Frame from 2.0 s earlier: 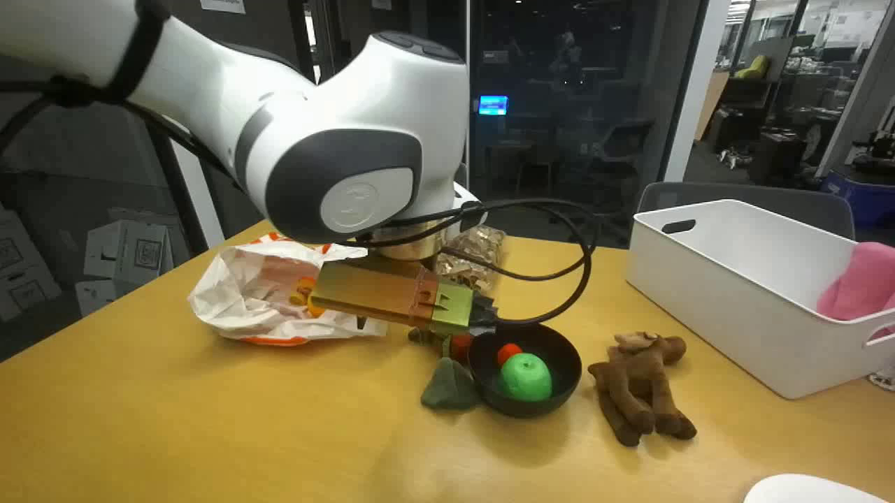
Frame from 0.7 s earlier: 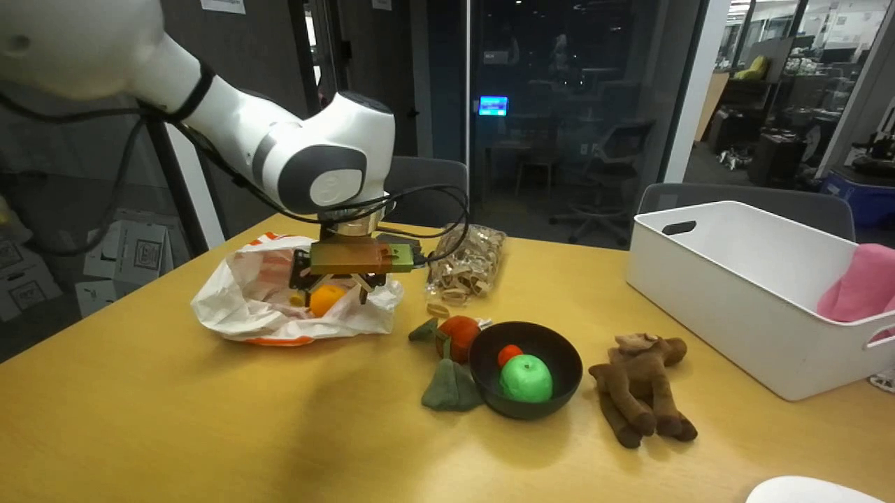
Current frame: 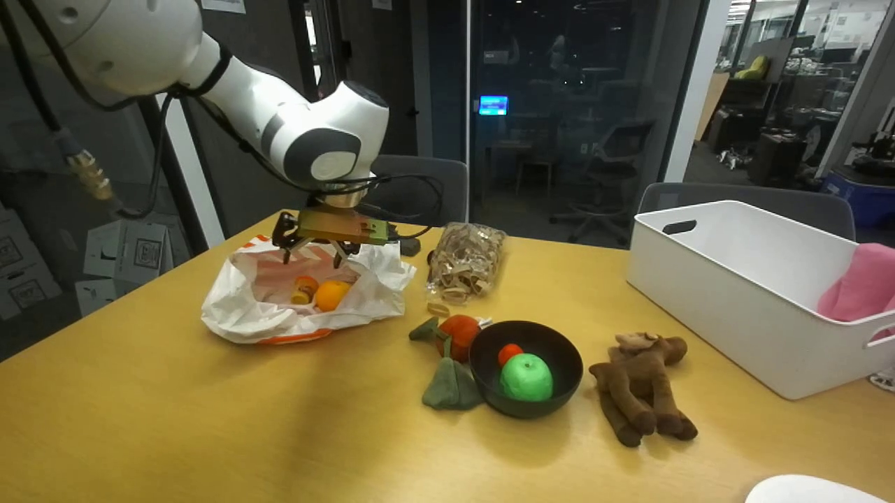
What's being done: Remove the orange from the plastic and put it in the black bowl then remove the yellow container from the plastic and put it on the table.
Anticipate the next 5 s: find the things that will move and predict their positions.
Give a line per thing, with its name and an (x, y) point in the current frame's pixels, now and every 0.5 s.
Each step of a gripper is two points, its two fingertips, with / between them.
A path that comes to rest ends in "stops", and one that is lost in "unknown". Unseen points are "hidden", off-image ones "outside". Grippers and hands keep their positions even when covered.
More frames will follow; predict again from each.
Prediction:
orange fruit: (333, 296) (331, 296) (320, 289) (320, 288) (320, 286) (317, 286) (316, 278) (312, 253) (358, 253) (420, 278) (482, 307)
gripper: (335, 267)/(288, 263) (348, 306)/(304, 306) (337, 295)/(296, 305) (340, 278)/(307, 299) (335, 275)/(305, 297) (338, 289)/(315, 306) (332, 278)/(311, 291) (326, 261)/(297, 267) (375, 266)/(339, 270) (427, 286)/(387, 287) (505, 324)/(464, 328)

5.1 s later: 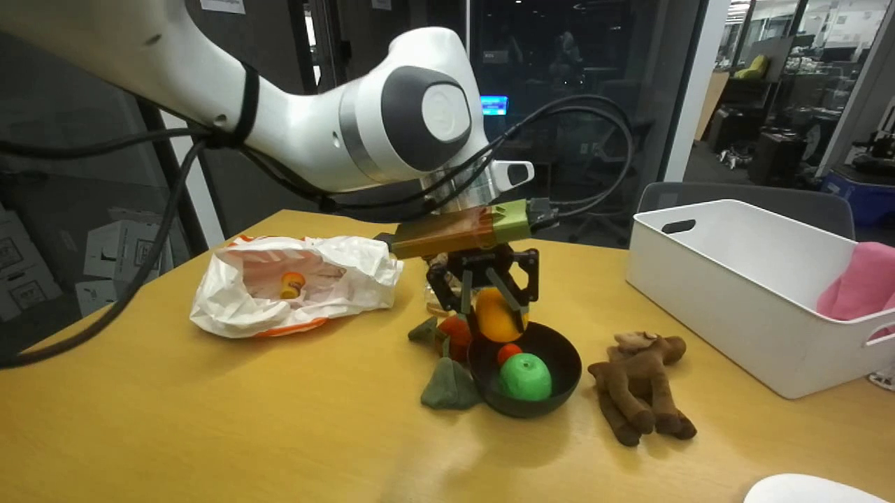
orange fruit: (499, 314) (524, 325) (527, 335) stops
gripper: (520, 331)/(479, 335) (546, 333)/(503, 340) (521, 296)/(468, 300) (401, 278)/(354, 280) (336, 293)/(287, 295) (330, 306)/(288, 317) (303, 288)/(268, 306) (306, 282)/(278, 303) (312, 273)/(288, 296) (312, 272)/(289, 295) (297, 272)/(273, 294)

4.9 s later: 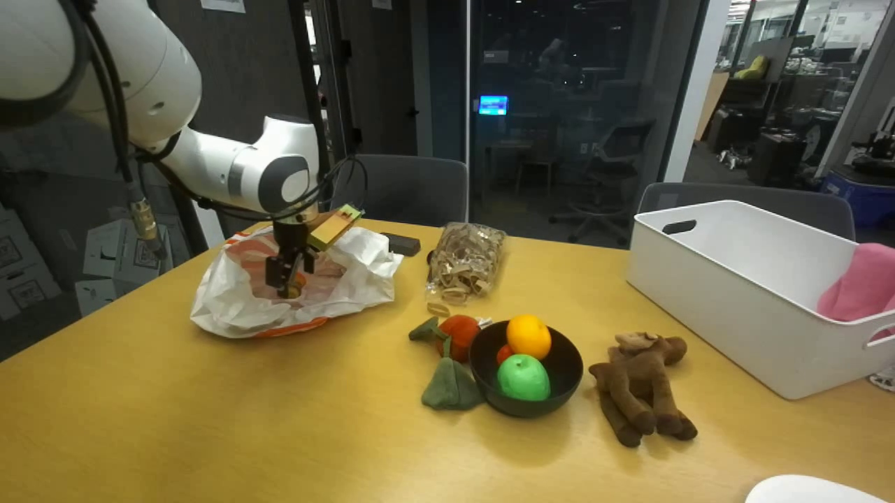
white and orange plastic bag: (292, 282) (290, 284) (291, 285) (284, 285) (278, 285) (273, 286) (268, 287) (267, 286) (271, 281) (275, 275) (289, 281)
gripper: (309, 273)/(285, 296) (269, 280)/(248, 304) (275, 303)/(260, 323) (252, 310)/(246, 317) (256, 299)/(256, 299) (250, 298)/(240, 304) (235, 291)/(203, 302) (251, 287)/(219, 304) (263, 261)/(236, 281) (297, 242)/(271, 267) (317, 254)/(288, 279)

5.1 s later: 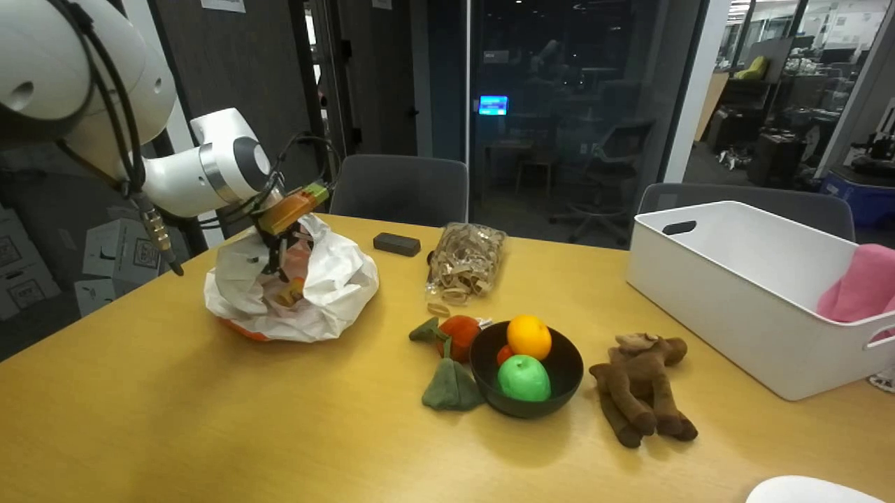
gripper: (316, 255)/(287, 280) (309, 265)/(280, 289) (304, 261)/(279, 288) (320, 253)/(297, 281) (330, 250)/(306, 278) (326, 256)/(297, 281) (319, 255)/(284, 274) (327, 262)/(290, 279) (323, 270)/(285, 285) (322, 278)/(284, 292) (314, 290)/(289, 300)

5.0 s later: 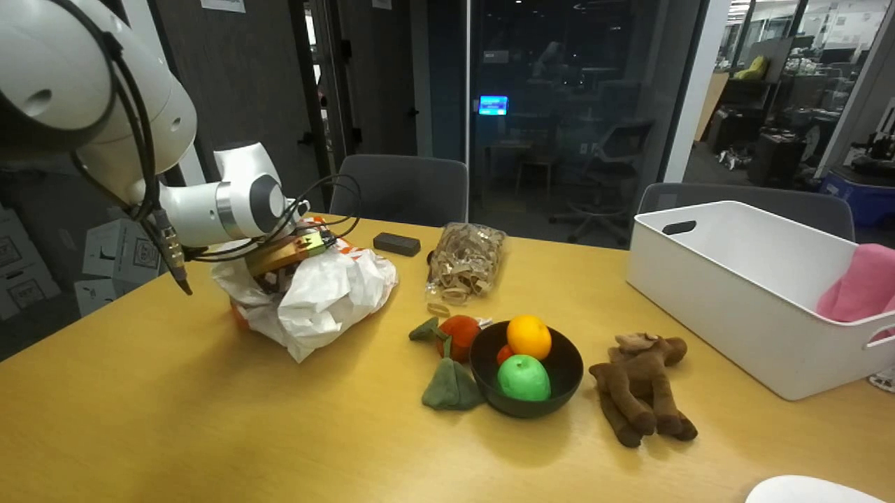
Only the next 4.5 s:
yellow container with orange lid: hidden hidden (264, 282) (243, 281) (204, 260) (263, 293) (323, 326) (359, 340) (369, 354) (351, 358)
gripper: (314, 290)/(289, 300) (302, 276)/(279, 289) (284, 269)/(260, 280) (264, 285)/(233, 292) (228, 265)/(192, 271) (245, 271)/(210, 277) (336, 330)/(308, 330) (375, 336)/(351, 329) (379, 356)/(356, 344) (358, 362)/(322, 346)

